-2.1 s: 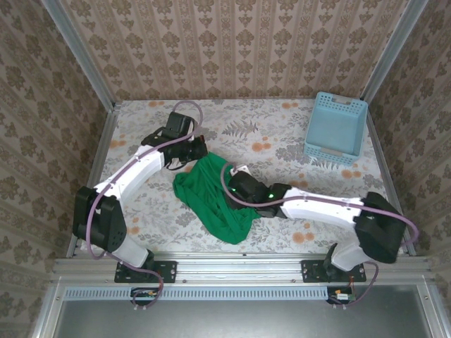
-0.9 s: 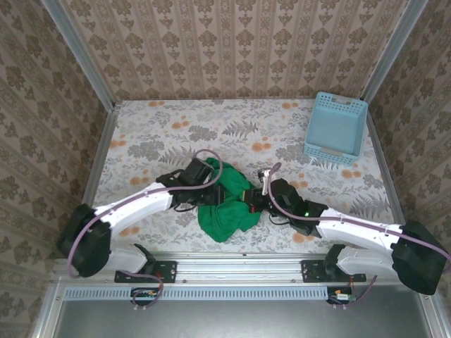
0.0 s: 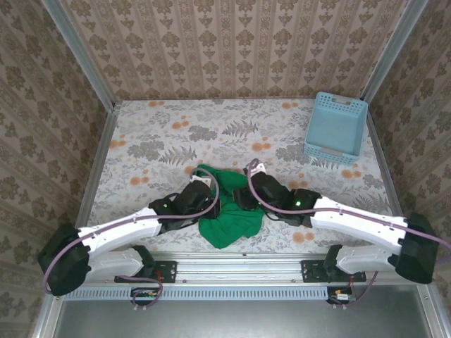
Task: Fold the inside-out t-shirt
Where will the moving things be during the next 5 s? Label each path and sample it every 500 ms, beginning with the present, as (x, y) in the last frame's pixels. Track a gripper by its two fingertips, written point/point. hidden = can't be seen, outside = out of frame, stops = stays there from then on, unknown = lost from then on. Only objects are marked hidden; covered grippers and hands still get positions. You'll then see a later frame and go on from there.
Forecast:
green t-shirt: (229, 205) (228, 204) (226, 203) (225, 202) (225, 204) (225, 205) (227, 203) (230, 194) (225, 195) (209, 175) (216, 189)
robot's left gripper: (218, 203)/(218, 203) (213, 203)/(213, 203) (195, 192)/(195, 192) (211, 192)/(223, 197) (226, 198)/(236, 203) (235, 200)/(238, 201) (231, 193)/(232, 193) (216, 158)/(217, 158) (217, 156)/(218, 156) (173, 128)/(173, 128) (201, 147)/(202, 147)
robot's right gripper: (237, 190)/(250, 186) (236, 194)/(237, 194) (252, 183)/(252, 183) (242, 195)/(243, 195) (240, 194)/(241, 193) (240, 194)/(240, 193) (245, 192)/(246, 192) (242, 173)/(257, 169) (219, 191)/(232, 184) (235, 173)/(235, 172) (251, 175)/(251, 175)

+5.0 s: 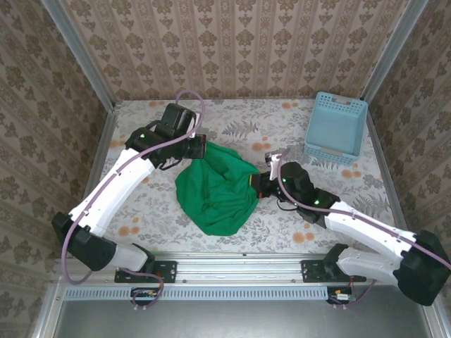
green t-shirt: (216, 189) (221, 189) (230, 194) (234, 194) (230, 196) stops
robot's left gripper: (201, 147)/(202, 147) (211, 143)/(219, 144) (186, 189)/(201, 190) (200, 199)/(206, 198) (188, 193)/(188, 193) (183, 194)/(194, 194) (204, 195)/(219, 200) (204, 190)/(204, 190) (218, 191)/(218, 191) (216, 187)/(216, 187) (216, 187)/(216, 187)
robot's right gripper: (251, 176)/(251, 176) (258, 174)/(258, 174) (257, 186)/(275, 186) (221, 200)/(233, 197) (242, 185)/(243, 185) (253, 193)/(253, 193) (236, 187)/(236, 187) (239, 186)/(239, 186) (255, 171)/(256, 171) (231, 190)/(245, 185) (226, 196)/(234, 192)

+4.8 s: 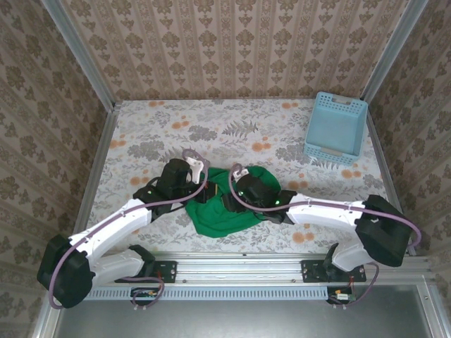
robot's left gripper: (216, 187)/(216, 187) (215, 186)/(215, 186) (207, 184)/(212, 185) (213, 194)/(222, 198) (214, 196)/(216, 197) (215, 199)/(215, 199) (218, 199)/(218, 199) (218, 200)/(218, 200) (218, 200)/(218, 200) (217, 199)/(217, 199) (209, 195)/(211, 196)
robot's right gripper: (226, 197)/(237, 192) (229, 192)/(229, 191) (231, 192)/(232, 192) (231, 192)/(231, 192) (230, 196)/(230, 196) (244, 188)/(244, 188) (243, 192)/(250, 190) (225, 214)/(231, 209) (228, 198)/(236, 193) (229, 200)/(230, 200) (239, 200)/(240, 200)

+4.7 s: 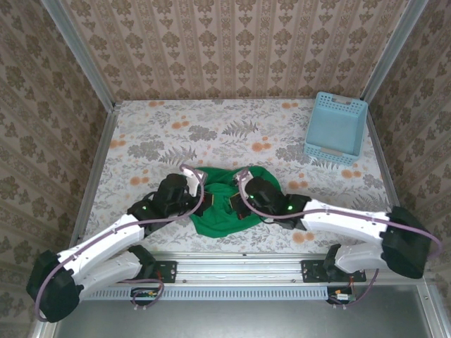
robot's left gripper: (212, 196)/(213, 196) (211, 199)/(212, 200) (217, 202)/(217, 202) stops
robot's right gripper: (231, 198)/(232, 198) (239, 200)/(240, 200) (254, 197)/(258, 196) (242, 214)/(256, 208) (249, 205)/(259, 202) (250, 208)/(268, 202) (256, 207)/(269, 204) (275, 199)/(281, 198) (248, 213)/(261, 208) (254, 204)/(262, 202) (265, 201)/(266, 200)

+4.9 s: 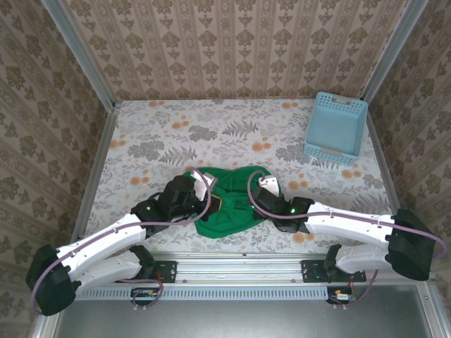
robot's left gripper: (221, 200)/(221, 200) (214, 200)/(218, 203) (227, 200)/(240, 212) (214, 192)/(233, 200) (195, 187)/(207, 189) (202, 194)/(214, 197) (205, 200)/(220, 207) (213, 205)/(221, 209) (214, 190)/(215, 190) (198, 181)/(198, 181) (174, 194)/(174, 194)
robot's right gripper: (262, 201)/(262, 201) (263, 197)/(263, 197) (250, 200)/(250, 200) (240, 203)/(241, 203) (245, 202)/(245, 202) (247, 200)/(247, 200) (244, 196)/(244, 196) (243, 196)/(244, 196) (262, 190)/(262, 190) (247, 182)/(247, 182) (220, 192)/(233, 184)

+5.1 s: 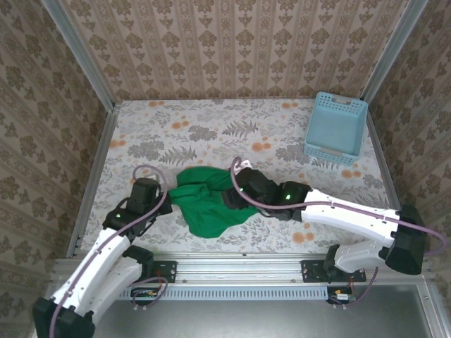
green t-shirt: (221, 199) (226, 189) (231, 179) (227, 184) (219, 198) (219, 198) (219, 197) (220, 196) (221, 195) (219, 188) (217, 183)
robot's left gripper: (166, 199)/(166, 198) (164, 207)/(164, 207) (181, 173)/(181, 173) (157, 182)/(161, 180) (175, 195)/(190, 192) (203, 202)/(212, 202) (199, 202)/(199, 202) (195, 199)/(195, 199) (194, 197)/(194, 197) (191, 167)/(194, 166) (193, 192)/(206, 193)
robot's right gripper: (226, 192)/(243, 184) (256, 189)/(274, 189) (282, 156)/(283, 156) (230, 177)/(233, 175) (246, 180)/(263, 176) (231, 194)/(244, 192) (232, 198)/(232, 198) (250, 202)/(251, 202) (239, 225)/(240, 225) (214, 225)/(222, 220) (234, 197)/(246, 194)

